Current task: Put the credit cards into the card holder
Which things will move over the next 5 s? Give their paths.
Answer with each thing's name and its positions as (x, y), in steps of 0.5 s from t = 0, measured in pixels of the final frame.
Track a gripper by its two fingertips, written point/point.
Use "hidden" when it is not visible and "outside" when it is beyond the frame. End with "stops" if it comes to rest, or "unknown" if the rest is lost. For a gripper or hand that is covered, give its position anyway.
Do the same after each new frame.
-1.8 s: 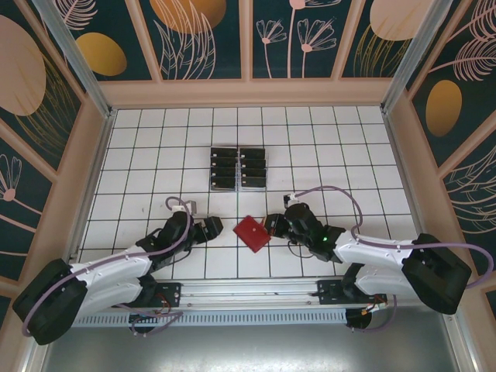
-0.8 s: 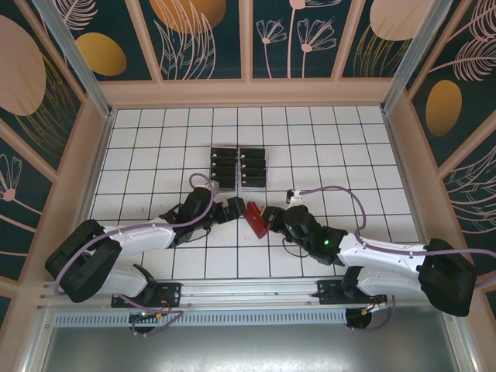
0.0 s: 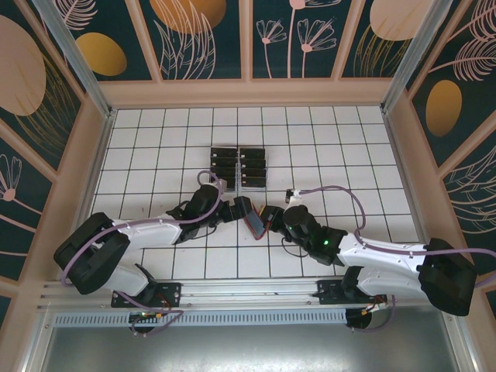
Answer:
red card holder: (256, 221) (255, 226) (251, 228) (252, 230) stops
robot's left gripper: (231, 210)/(250, 204) (223, 219)/(237, 214) (208, 214)/(228, 209) (202, 215)/(224, 215) (206, 204)/(230, 205) (223, 198)/(246, 199) (216, 219)/(239, 220) (202, 224)/(224, 226) (202, 223)/(225, 226) (209, 215)/(232, 219) (211, 206)/(235, 211)
robot's right gripper: (263, 209)/(263, 209) (273, 217)/(273, 217) (276, 218)/(284, 223) (257, 182)/(269, 186) (241, 164)/(254, 168) (232, 164)/(245, 166) (244, 168)/(257, 171) (258, 200)/(265, 202) (255, 215)/(259, 216) (266, 229)/(269, 230) (264, 219)/(271, 221)

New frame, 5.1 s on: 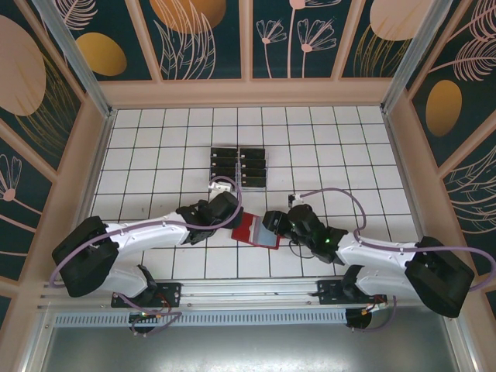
robot's left gripper: (213, 206)/(236, 210) (211, 212)/(233, 217) (211, 220)/(233, 224) (212, 221)/(234, 224) (211, 221)/(233, 224) (211, 221)/(233, 223) (211, 221)/(233, 223) (211, 221)/(233, 223) (211, 221)/(232, 223) (211, 221)/(232, 223) (200, 230)/(221, 229)
robot's right gripper: (265, 216)/(273, 219) (266, 222)/(275, 225) (264, 222)/(273, 225) (256, 220)/(264, 223) (254, 215)/(262, 218) (263, 217)/(273, 221) (266, 222)/(276, 225) (268, 224)/(278, 227) (263, 221)/(272, 224) (258, 219)/(267, 222) (239, 223)/(249, 225)

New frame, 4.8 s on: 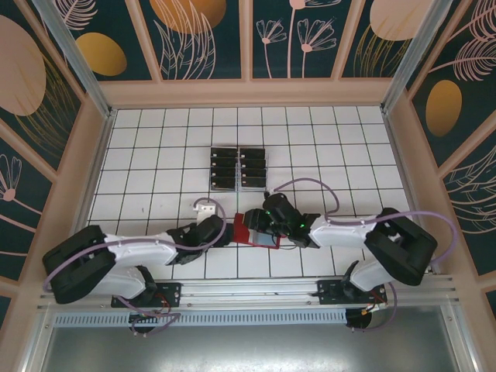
clear tiered stand with black cards: (238, 169) (238, 169) (238, 169) (238, 169) (238, 169) (239, 169) (250, 172) (264, 176) stops
black credit card: (223, 182) (223, 182) (223, 182) (223, 182) (223, 182) (224, 182) (234, 184) (247, 187) stops
robot's left gripper: (207, 226)/(228, 227) (198, 231)/(219, 229) (198, 227)/(222, 225) (182, 170)/(206, 160) (197, 152)/(213, 140) (203, 153)/(216, 140) (220, 159)/(233, 147) (237, 159)/(251, 148) (211, 159)/(233, 150) (179, 183)/(203, 174) (175, 188)/(199, 178)
robot's right gripper: (246, 218)/(256, 221) (234, 222)/(245, 224) (237, 204)/(248, 207) (269, 176)/(281, 180) (270, 179)/(283, 183) (269, 178)/(281, 182) (275, 180)/(287, 184) (283, 181)/(295, 184) (252, 176)/(263, 173) (245, 183)/(252, 177) (244, 186)/(250, 180)

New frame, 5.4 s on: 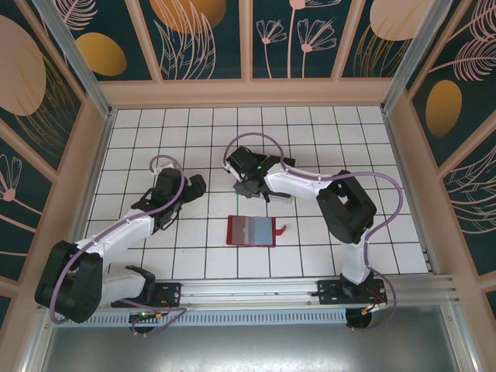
black credit card: (248, 188) (248, 188) (248, 188) (248, 188) (247, 186) (245, 184) (244, 182) stops
robot's right gripper: (245, 186)/(249, 182) (247, 185)/(247, 185) (243, 184)/(248, 178) (243, 185)/(248, 178) (243, 182)/(245, 179) (242, 182)/(243, 180) (241, 179)/(241, 179) (244, 177)/(245, 176) (243, 176)/(243, 176) (239, 171)/(239, 170) (235, 157)/(235, 157)

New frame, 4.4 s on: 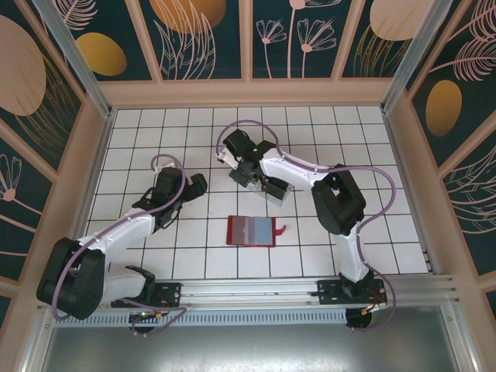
black credit card: (244, 176) (245, 178) (249, 186) (265, 212) (263, 217) (261, 219) (258, 220) (257, 222) (256, 223) (254, 224) (252, 226)
robot's left gripper: (176, 189)/(199, 179) (177, 187)/(201, 179) (191, 197)/(216, 196) (205, 212)/(231, 219) (207, 215)/(233, 225) (204, 217)/(230, 225) (202, 216)/(229, 223) (209, 218)/(235, 227) (205, 222)/(231, 229) stops
robot's right gripper: (241, 173)/(241, 173) (233, 157)/(233, 157) (256, 183)/(256, 183) (272, 210)/(272, 210) (269, 214)/(269, 214) (267, 217)/(267, 217) (265, 217)/(265, 217) (264, 217)/(265, 217) (264, 219)/(264, 219) (262, 220)/(262, 220) (259, 222)/(259, 222)

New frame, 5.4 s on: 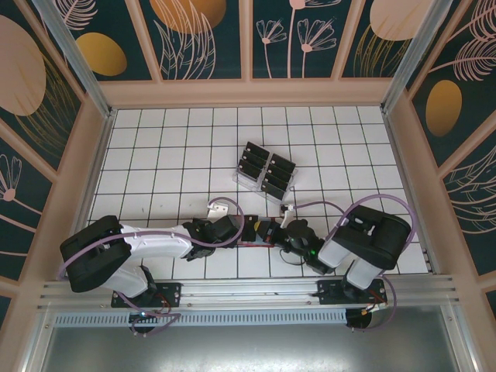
black credit card: (250, 228) (252, 231) (256, 228) (258, 227) (258, 229) (258, 229) (258, 229) (259, 229) (257, 226) (254, 221) (252, 224)
robot's right gripper: (257, 224)/(257, 224) (260, 227)/(260, 227) (265, 221)/(265, 221) (266, 224)/(266, 224) (265, 225)/(265, 225) (265, 225)/(265, 225) (267, 225)/(267, 225) (268, 226)/(268, 226) (267, 225)/(267, 225) (261, 217)/(261, 217) (260, 220)/(260, 220)

